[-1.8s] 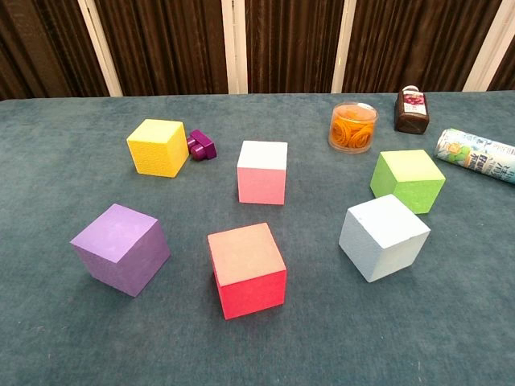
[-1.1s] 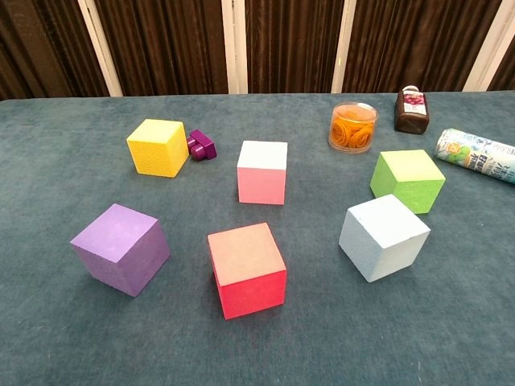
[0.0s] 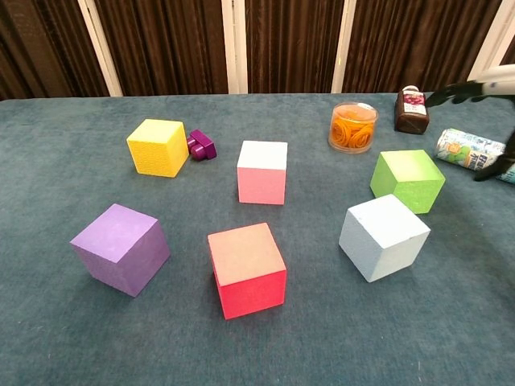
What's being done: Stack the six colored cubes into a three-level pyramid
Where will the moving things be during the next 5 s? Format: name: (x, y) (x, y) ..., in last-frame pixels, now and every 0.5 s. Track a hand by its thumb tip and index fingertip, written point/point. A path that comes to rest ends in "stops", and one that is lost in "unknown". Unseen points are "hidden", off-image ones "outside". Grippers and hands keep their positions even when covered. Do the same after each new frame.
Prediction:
green cube: (406, 181) (406, 181) (406, 181) (406, 181) (405, 180) (383, 168) (356, 157) (327, 161) (321, 165) (316, 170) (313, 172)
right robot hand: (476, 178)/(426, 105) (441, 188)/(403, 130) (418, 195)/(391, 150) (416, 193)/(394, 153) (413, 191)/(395, 152) (387, 178)/(374, 139) (357, 166)/(348, 127) (326, 169)/(323, 131) (319, 173)/(318, 135) (314, 178)/(312, 140) (312, 180)/(310, 142)

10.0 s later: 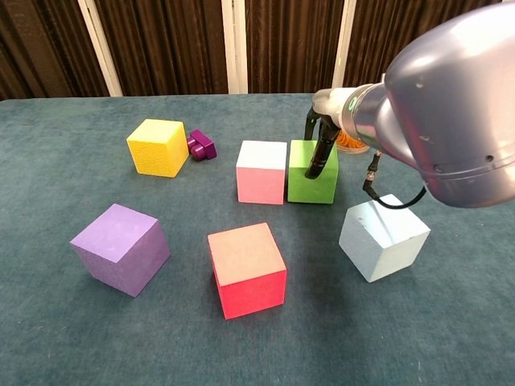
left robot hand: outside outside outside outside outside outside outside (0, 113)/(14, 39) (41, 126)/(71, 55) (93, 137)/(121, 81) (128, 148)/(152, 102)
right robot hand: (308, 176)/(307, 142) (307, 181)/(307, 146) (307, 182)/(306, 146) (307, 184)/(305, 141) (314, 169)/(309, 112) (424, 104)/(422, 29) outside outside outside outside outside

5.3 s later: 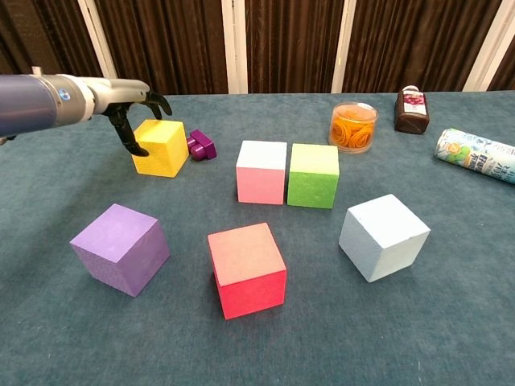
yellow cube: (159, 148) (159, 147) (158, 145) (167, 140) (191, 153) (205, 160) (210, 162) (213, 165) (217, 167) stops
left robot hand: (146, 154)/(170, 113) (159, 153)/(178, 122) (159, 149)/(177, 120) (168, 145)/(187, 114) (193, 159)/(212, 125) (209, 167)/(226, 133) (215, 169)/(232, 134) (219, 171)/(235, 137) (223, 174)/(239, 139) (226, 176)/(241, 140) (228, 176)/(245, 139)

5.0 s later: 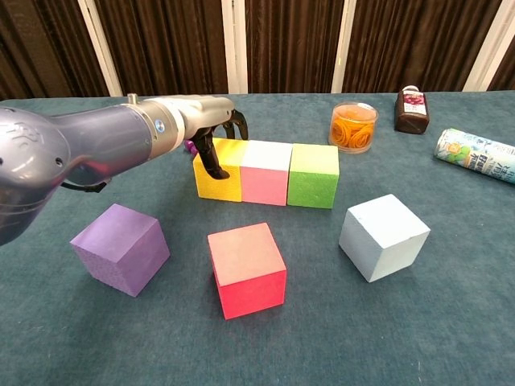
light blue cube: (383, 237) (383, 237) (383, 237) (383, 237) (383, 237) (383, 237) (382, 237) (382, 236) (383, 233) (397, 205) (419, 163)
left robot hand: (228, 176)/(245, 139) (227, 169)/(251, 115) (225, 133)/(256, 64) outside outside outside outside outside outside outside outside
right robot hand: outside outside outside outside outside (406, 246)/(354, 176) (396, 246)/(355, 189) (395, 248)/(361, 200) (396, 247)/(365, 202) (408, 216)/(380, 172) (426, 168)/(404, 127)

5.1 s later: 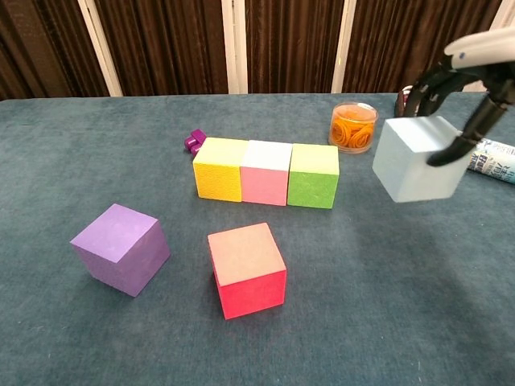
light blue cube: (422, 158) (357, 124) (316, 118) (292, 118) (289, 120) (290, 127) (289, 131) (287, 131) (288, 131) (290, 132) (294, 133)
right robot hand: (429, 162)/(407, 121) (352, 124)/(346, 90) (307, 117)/(310, 84) (283, 118)/(290, 84) (281, 121)/(287, 87) (282, 128)/(288, 94) (280, 132)/(287, 98) (279, 133)/(284, 98) (279, 133)/(284, 99) (281, 135)/(286, 100) (285, 136)/(287, 101)

